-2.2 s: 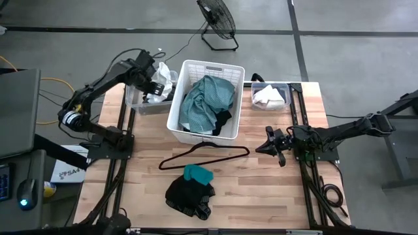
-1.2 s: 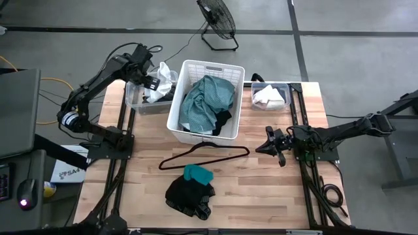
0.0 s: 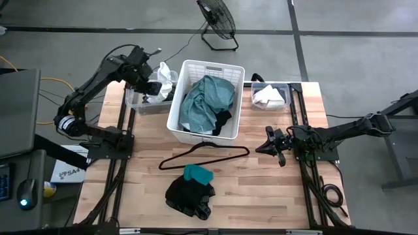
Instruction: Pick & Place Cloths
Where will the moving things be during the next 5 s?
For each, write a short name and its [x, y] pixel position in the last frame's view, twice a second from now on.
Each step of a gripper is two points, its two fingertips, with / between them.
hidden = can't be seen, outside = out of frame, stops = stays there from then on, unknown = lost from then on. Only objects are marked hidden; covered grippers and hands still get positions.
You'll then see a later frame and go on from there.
white cloth: [160, 84] [160, 87] [159, 88] [159, 88] [159, 88] [159, 88] [159, 89] [158, 90] stops
robot's left gripper: [151, 93]/[157, 95] [156, 73]/[163, 74] [160, 63]/[167, 65] [160, 63]/[167, 64] [160, 63]/[167, 64] [160, 65]/[167, 66] [162, 67]/[166, 68] [162, 66]/[162, 66] [150, 81]/[150, 81] [153, 94]/[153, 94] [156, 93]/[156, 93]

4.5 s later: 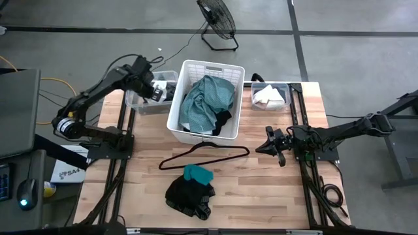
robot's left gripper: [153, 94]/[153, 94] [156, 93]/[156, 93] [154, 89]/[158, 91] [149, 83]/[158, 86] [145, 77]/[154, 81] [142, 76]/[151, 81] [152, 94]/[159, 101] [159, 119]/[163, 129] [169, 151]/[170, 161] [170, 175]/[166, 186] [179, 181]/[173, 191]

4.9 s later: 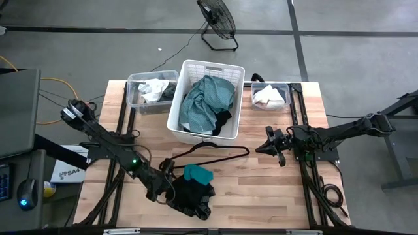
black underwear: [190, 196] [191, 196] [189, 196] [187, 195] [185, 194] [179, 168] [173, 125] [147, 96] [157, 73] [154, 65] [159, 70]
teal sock: [198, 174] [198, 174] [194, 172] [189, 171] [185, 170] [183, 173] stops
robot's left gripper: [177, 180]/[172, 190] [181, 184]/[176, 193] [179, 189]/[179, 189] [177, 186]/[177, 186] [172, 177]/[172, 177] [173, 156]/[173, 156] [154, 97]/[154, 97] [134, 62]/[134, 62] [134, 33]/[134, 33] [134, 14]/[134, 14] [142, 34]/[142, 34]

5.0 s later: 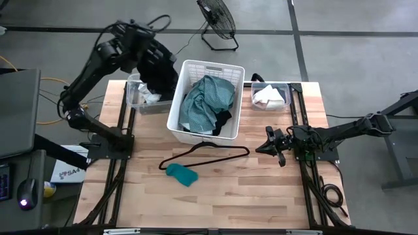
black underwear: [159, 70] [160, 78] [160, 83] [159, 85] [158, 85] [156, 84] [153, 84] [152, 85] [150, 89] stops
robot's left gripper: [142, 34]/[142, 34] [147, 63]/[147, 63] [143, 100]/[143, 100] [151, 97]/[151, 98] [152, 100]/[154, 103] [150, 86]/[153, 88] [150, 64]/[154, 66] [153, 70]/[156, 72] [149, 88]/[152, 90] [153, 92]/[156, 93] [153, 87]/[156, 88]

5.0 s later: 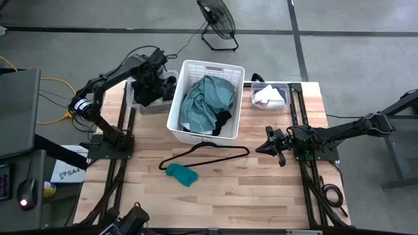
robot's left gripper: [153, 87]/[156, 88] [149, 82]/[152, 84] [144, 96]/[147, 98] [145, 107]/[148, 109] [145, 92]/[148, 95] [151, 88]/[154, 89] [155, 93]/[158, 95] [154, 95]/[157, 96] [158, 94]/[161, 95] [157, 92]/[160, 92] [153, 88]/[156, 89]

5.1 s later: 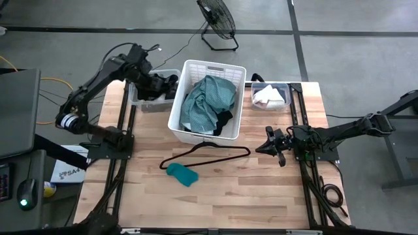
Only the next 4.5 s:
black clothes hanger: [205, 154] [205, 154] [205, 154] [205, 154] [205, 154] [205, 154] [205, 155] [203, 162] [201, 170] [201, 170]
robot's left gripper: [153, 86]/[156, 87] [146, 79]/[149, 81] [154, 91]/[156, 94] [165, 125]/[165, 129] [174, 155]/[173, 159] [182, 161]/[180, 167] [183, 160]/[178, 170] [179, 161]/[175, 171] [178, 165]/[175, 170] [173, 168]/[173, 168]

